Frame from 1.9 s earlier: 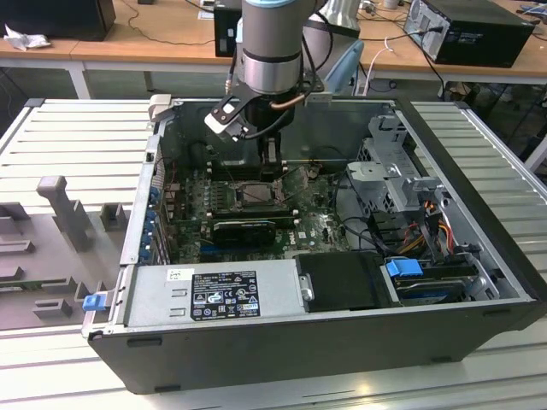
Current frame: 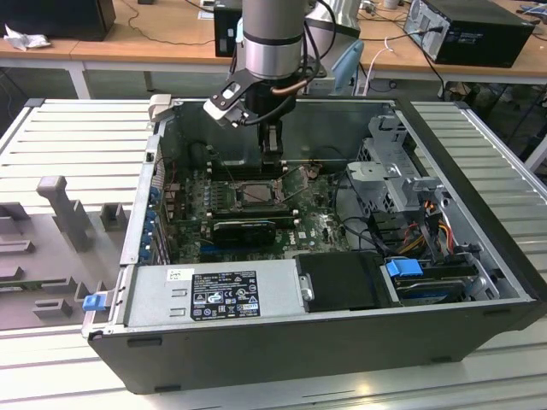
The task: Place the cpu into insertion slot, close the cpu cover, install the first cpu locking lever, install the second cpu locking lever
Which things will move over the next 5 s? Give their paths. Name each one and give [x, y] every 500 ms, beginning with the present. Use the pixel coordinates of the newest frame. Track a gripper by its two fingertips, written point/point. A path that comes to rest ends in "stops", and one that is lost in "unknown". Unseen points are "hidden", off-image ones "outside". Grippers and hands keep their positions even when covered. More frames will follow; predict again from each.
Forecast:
gripper: [267, 173]/[267, 172] [268, 167]/[268, 167] [272, 167]/[272, 167] [275, 167]/[275, 167] [278, 167]/[278, 167] [286, 167]/[286, 166] [291, 167]/[291, 166] [295, 166]/[295, 166] [297, 168]/[297, 168] [304, 169]/[304, 169] [313, 171]/[312, 171]

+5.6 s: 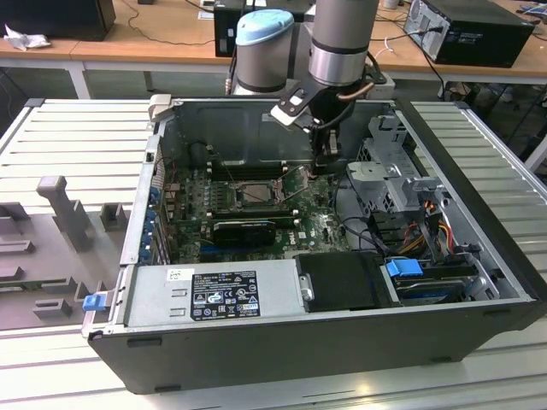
gripper: [317, 175]/[317, 175] [316, 177]/[316, 177] [312, 177]/[312, 177] [310, 177]/[309, 177] [309, 177]/[309, 177] [308, 177]/[308, 177] stops

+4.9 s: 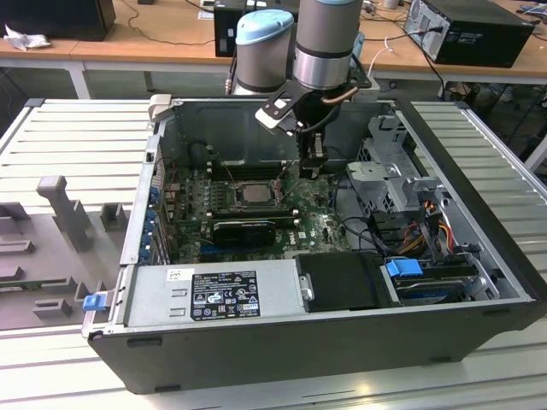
gripper: [304, 178]/[304, 177] [303, 178]/[303, 177] [302, 178]/[302, 177] [300, 178]/[300, 178] [299, 178]/[299, 178] [298, 178]/[298, 178] [298, 178]/[298, 178] stops

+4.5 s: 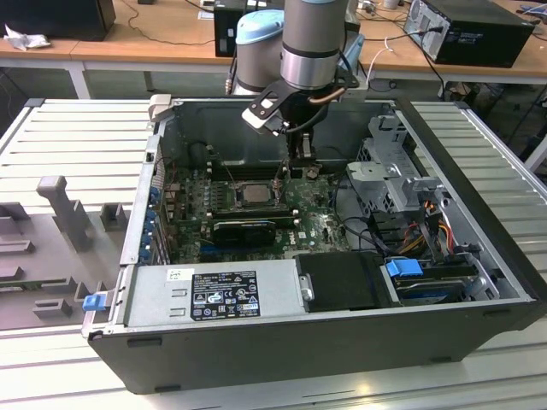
metal CPU socket cover: [281, 178] [281, 178] [280, 178] [279, 178] [279, 178] [278, 178] [277, 178] [276, 178] [263, 186] [257, 192] [257, 192]

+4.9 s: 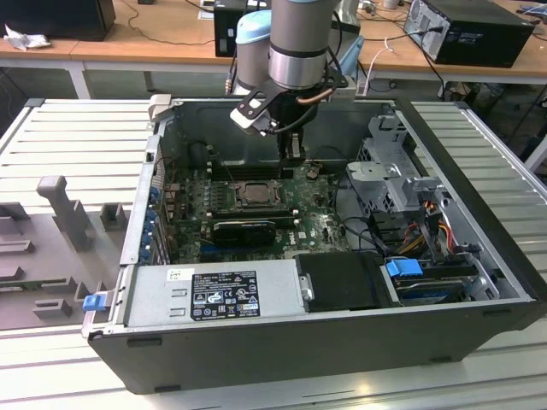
gripper: [285, 178]/[285, 178] [285, 178]/[284, 178] [282, 178]/[282, 178] [277, 181]/[277, 180] [275, 184]/[275, 183] [268, 184]/[268, 184] [261, 184]/[261, 184] [258, 184]/[258, 184] stops

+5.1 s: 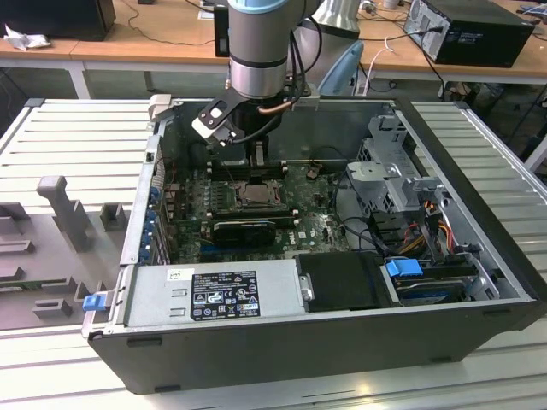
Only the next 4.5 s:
gripper: [255, 184]/[255, 184] [255, 184]/[255, 184] [255, 182]/[255, 182] [255, 181]/[255, 181] [255, 180]/[255, 180] [255, 179]/[255, 179] [255, 177]/[255, 176] [255, 174]/[255, 174] [255, 171]/[255, 171] [256, 168]/[255, 168]

